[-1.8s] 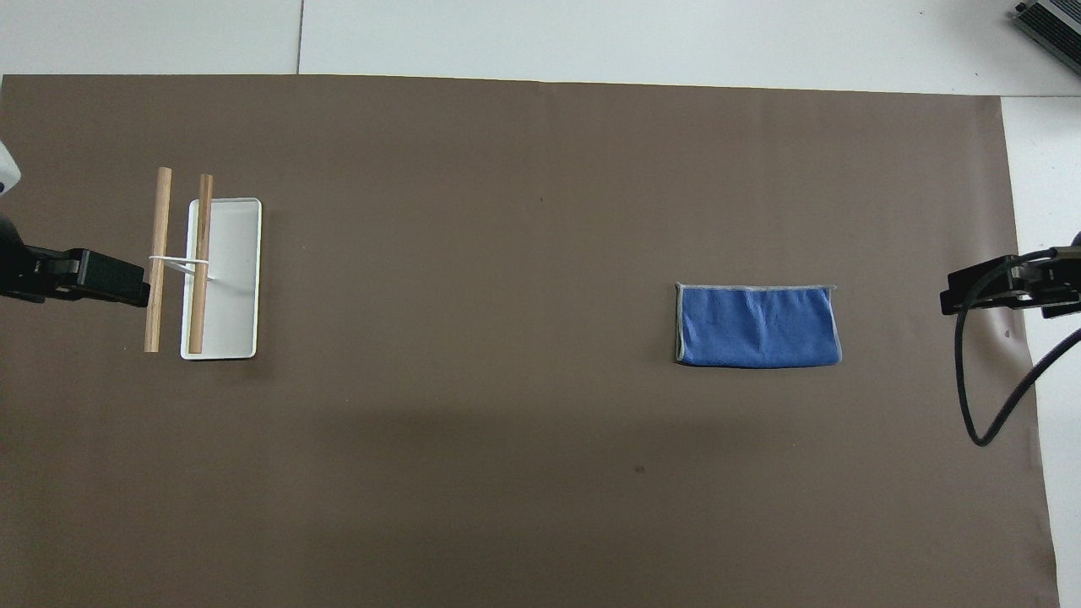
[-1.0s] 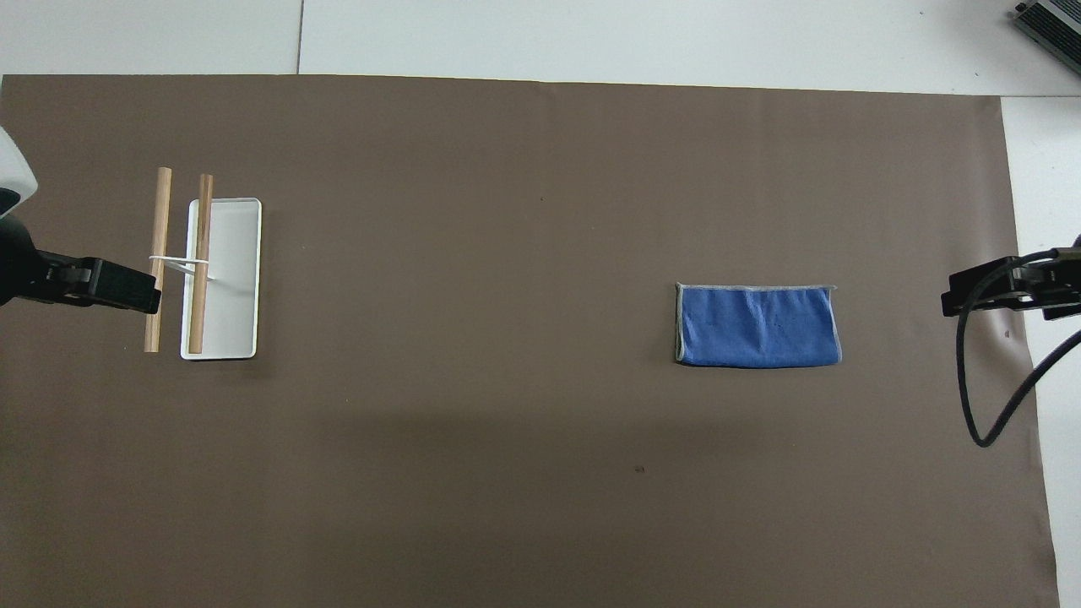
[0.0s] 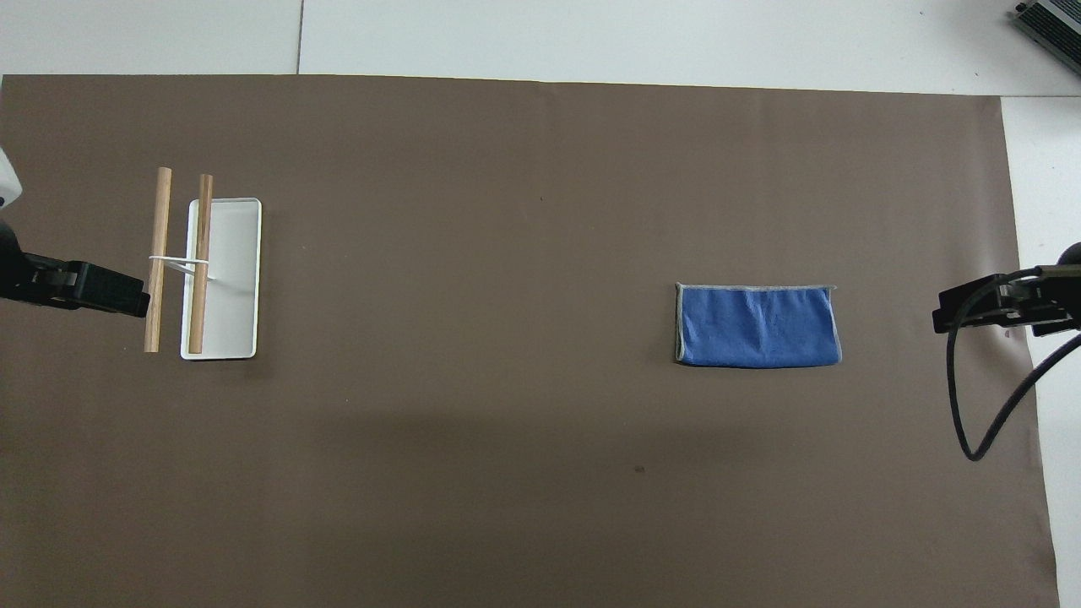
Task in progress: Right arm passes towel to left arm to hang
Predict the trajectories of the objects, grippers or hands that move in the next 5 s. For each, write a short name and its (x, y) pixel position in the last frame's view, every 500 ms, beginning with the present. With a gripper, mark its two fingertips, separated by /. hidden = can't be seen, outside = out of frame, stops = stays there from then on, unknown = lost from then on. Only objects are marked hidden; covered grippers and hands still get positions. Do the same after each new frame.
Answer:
blue towel: (758, 326) (758, 326) (758, 326) (758, 326) (758, 326) (758, 326) (758, 326) (758, 326) (751, 320) (717, 289) (684, 263)
robot's left gripper: (138, 304)/(42, 294) (136, 309)/(41, 300) (134, 309)/(38, 300) (134, 309)/(38, 300) (134, 310)/(38, 301) (134, 310)/(38, 301) (133, 310)/(38, 301) (133, 310)/(38, 301) (133, 310)/(38, 301) (137, 309)/(42, 300) (163, 308)/(73, 299)
robot's right gripper: (1031, 323)/(939, 320) (949, 304)/(863, 303) (825, 303)/(753, 305) (795, 318)/(734, 317) (785, 318)/(728, 316) (779, 314)/(723, 311) (777, 315)/(725, 313) (769, 315)/(732, 314) (753, 317)/(751, 317) (731, 269)/(729, 269) (679, 246)/(677, 246)

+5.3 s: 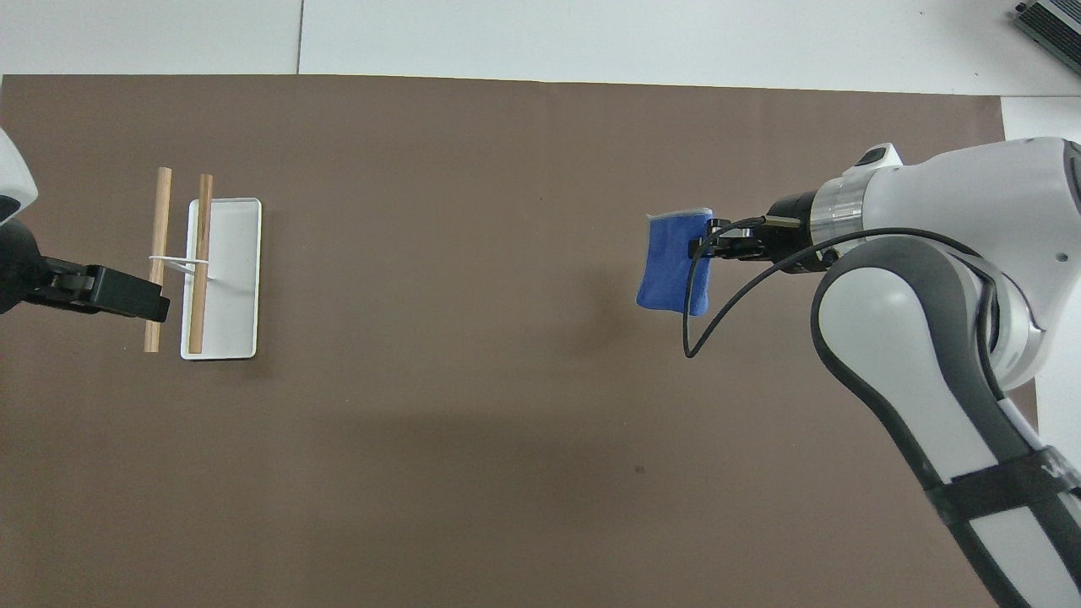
blue towel: (676, 262) (595, 244) (509, 247) (498, 254) (498, 255) (499, 254) (500, 256) (447, 260) (332, 228) (255, 215) (212, 225)
robot's left gripper: (202, 290)/(118, 300) (312, 262)/(249, 310) (409, 223)/(373, 293) (448, 219)/(438, 302) (456, 222)/(458, 307) (462, 227)/(469, 278) (455, 241)/(456, 243) (402, 224)/(402, 225) (309, 196)/(309, 197) (192, 185)/(193, 187) (115, 209)/(116, 210)
robot's right gripper: (653, 233)/(651, 232) (584, 224)/(583, 223) (525, 234)/(525, 232) (515, 241)/(514, 239) (515, 241)/(514, 240) (515, 242)/(515, 240) (515, 242)/(515, 240) (538, 236)/(528, 212) (615, 242)/(576, 219) (728, 236)/(668, 238) (797, 228)/(724, 239)

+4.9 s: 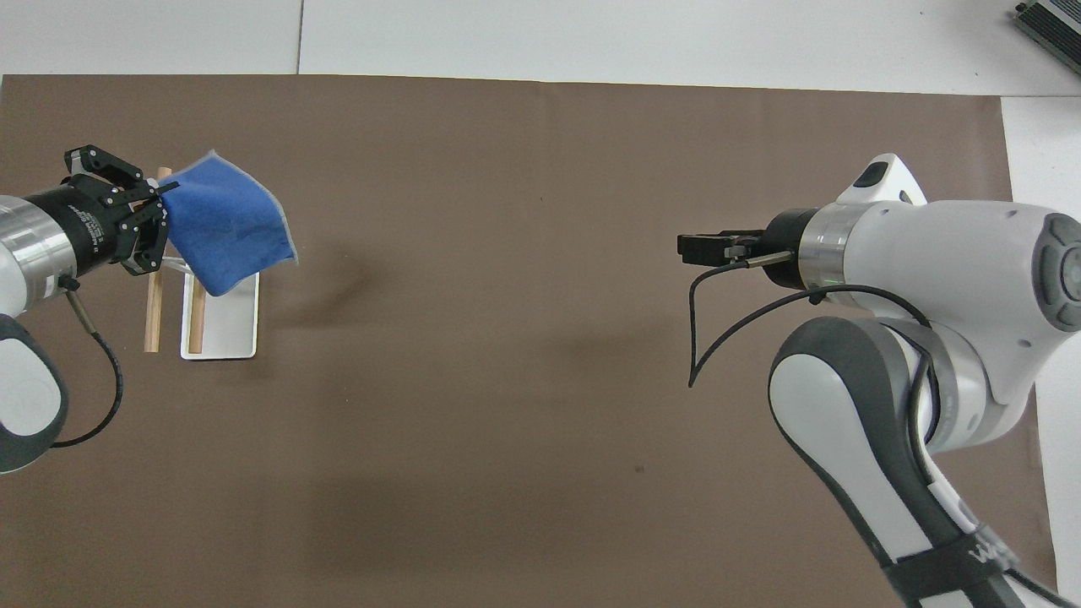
blue towel: (226, 221) (177, 233) (171, 237) (170, 238) (172, 239) (172, 239) (172, 237) (180, 236) stops
robot's left gripper: (133, 200)/(134, 201) (86, 231)/(87, 232) (77, 243)/(78, 244) (88, 247)/(90, 249) (90, 253)/(92, 254) (95, 257)/(99, 259) (70, 248)/(117, 273) (32, 228)/(102, 276) (97, 213)/(145, 279) (163, 217)/(161, 292) (208, 222)/(149, 269)
robot's right gripper: (774, 231)/(705, 241) (886, 227)/(805, 233) (1029, 250)/(938, 246) outside/(1019, 292) outside/(996, 303) (1068, 310)/(972, 309) (1036, 301)/(945, 300) stops

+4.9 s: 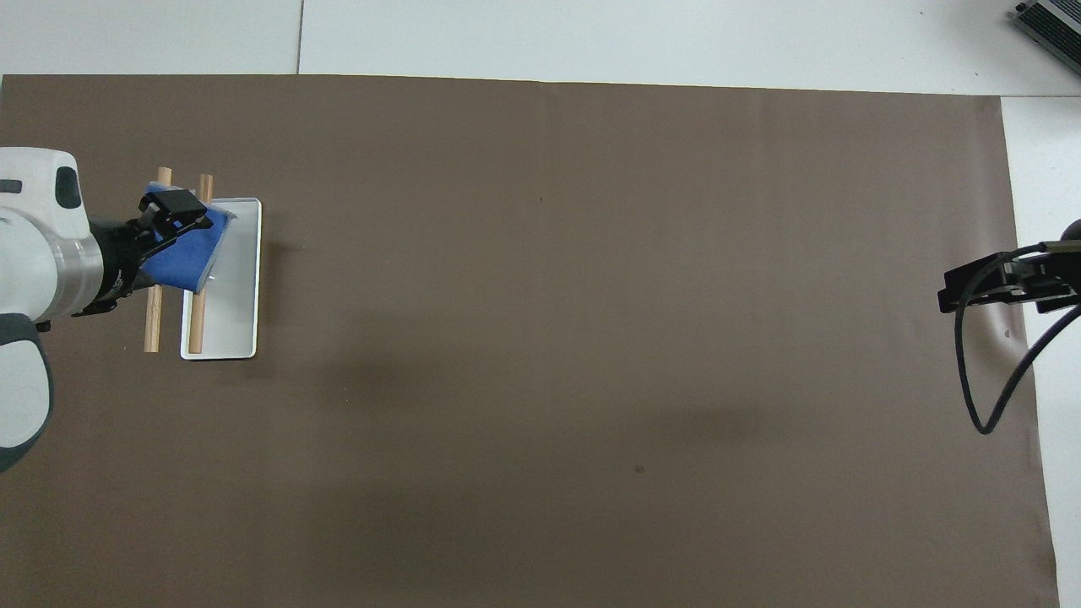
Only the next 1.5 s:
robot's left gripper: (201, 220)/(149, 274) (184, 232)/(95, 238) (161, 261)/(66, 250) (144, 308)/(49, 287)

